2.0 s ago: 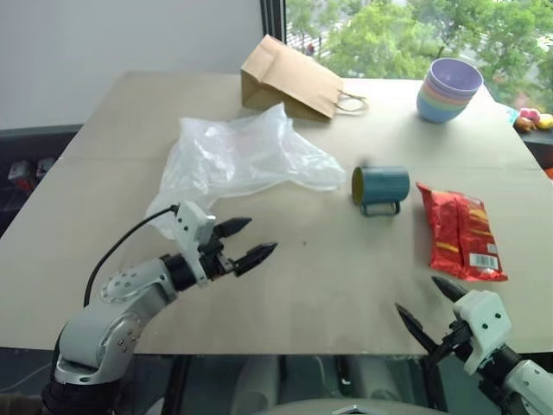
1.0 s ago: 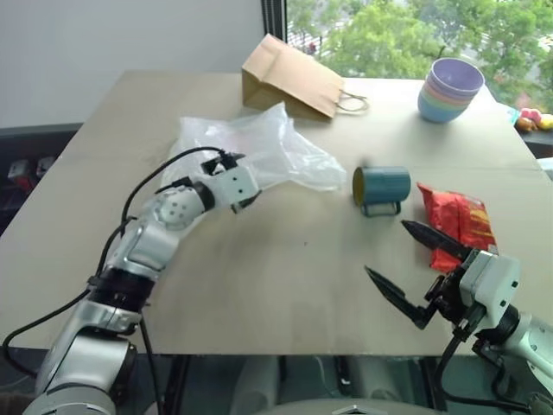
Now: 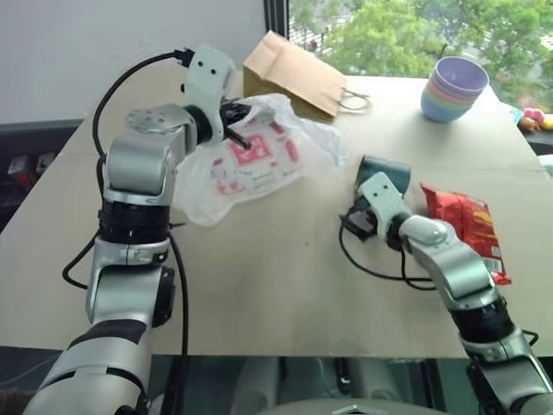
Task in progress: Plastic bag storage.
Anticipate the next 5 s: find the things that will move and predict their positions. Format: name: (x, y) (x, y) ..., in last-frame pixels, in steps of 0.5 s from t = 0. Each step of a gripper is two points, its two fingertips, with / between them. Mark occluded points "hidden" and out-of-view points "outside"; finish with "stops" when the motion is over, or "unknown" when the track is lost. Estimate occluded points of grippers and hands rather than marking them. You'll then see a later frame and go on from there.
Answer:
translucent white plastic bag: (254, 156) (255, 159) (257, 153) (262, 151) (264, 152) (267, 153) (269, 156) (270, 152) (263, 167) (281, 175) (281, 181)
teal mug: (383, 180) (383, 178) (375, 193) (370, 198) (374, 197) (372, 198) (375, 191) (343, 205) (307, 169) (296, 151) (278, 181)
left gripper: (250, 105)/(252, 109) (249, 108)/(252, 110) (252, 100)/(254, 103) (259, 97)/(261, 100) (262, 100)/(264, 104) (264, 99)/(265, 102) (266, 103)/(268, 106) (273, 94)/(274, 98) (294, 124)/(296, 128) (304, 119)/(306, 123) (295, 135)/(295, 139)
right gripper: (350, 198)/(379, 176) (355, 189)/(378, 177) (340, 210)/(364, 183) (331, 220)/(358, 188) (340, 216)/(359, 189) (344, 209)/(359, 191) (346, 208)/(362, 187) (322, 228)/(337, 198) (282, 182)/(297, 158) (281, 176)/(291, 144) (266, 219)/(271, 174)

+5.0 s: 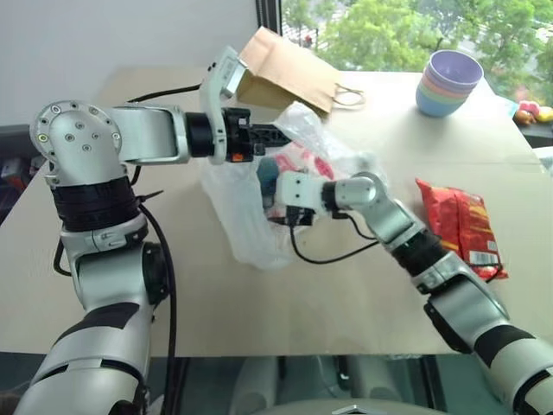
translucent white plastic bag: (281, 181) (285, 180) (289, 182) (288, 181) (287, 176) (285, 170) (280, 174) (277, 176) (277, 179) (277, 179) (271, 176)
teal mug: (278, 181) (264, 187) hidden hidden hidden hidden hidden hidden hidden hidden hidden
red snack packet: (461, 233) (461, 233) (461, 233) (445, 213) (407, 196) (340, 208) (312, 154) (280, 156) (283, 163) stops
left gripper: (295, 135)/(295, 139) (295, 133)/(296, 137) (304, 140)/(305, 144) (302, 134)/(304, 138) (296, 128)/(297, 132) (292, 123)/(292, 127) (303, 131)/(304, 134) (300, 136)/(301, 139) (296, 137)/(297, 140) (296, 138)/(298, 141) (268, 139)/(278, 148)
right gripper: (266, 219)/(271, 174) (315, 224)/(329, 170) (434, 271)/(472, 253) (447, 235)/(470, 222) (430, 220)/(438, 215) (369, 224)/(374, 215) (312, 161)/(319, 154) (284, 161)/(299, 144) (316, 174)/(344, 135) (360, 150)/(373, 141) (376, 141)/(381, 138)

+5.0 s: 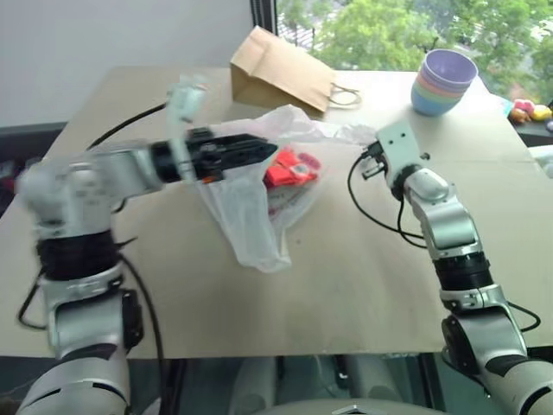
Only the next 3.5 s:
translucent white plastic bag: (271, 176) (271, 182) (272, 182) (256, 111) (309, 82) (335, 168) (332, 199) (334, 203)
teal mug: hidden (248, 188) (251, 188) (235, 169) (297, 154) (306, 176) (313, 173) (314, 176)
red snack packet: (282, 163) (286, 163) (286, 163) (285, 130) (353, 112) (368, 176) (365, 188) (365, 190)
left gripper: (268, 139)/(278, 148) (240, 285)/(241, 301) (297, 229)/(300, 232) (133, 0)/(143, 0) (190, 0)/(201, 0) (266, 134)/(269, 137) (277, 227)/(283, 233) (241, 248)/(258, 272)
right gripper: (376, 141)/(381, 138) (376, 145)/(381, 143) (378, 148)/(383, 145) (396, 24)/(402, 19) (475, 0)/(482, 0) (443, 193)/(449, 190) (425, 259)/(436, 251) (443, 264)/(473, 241)

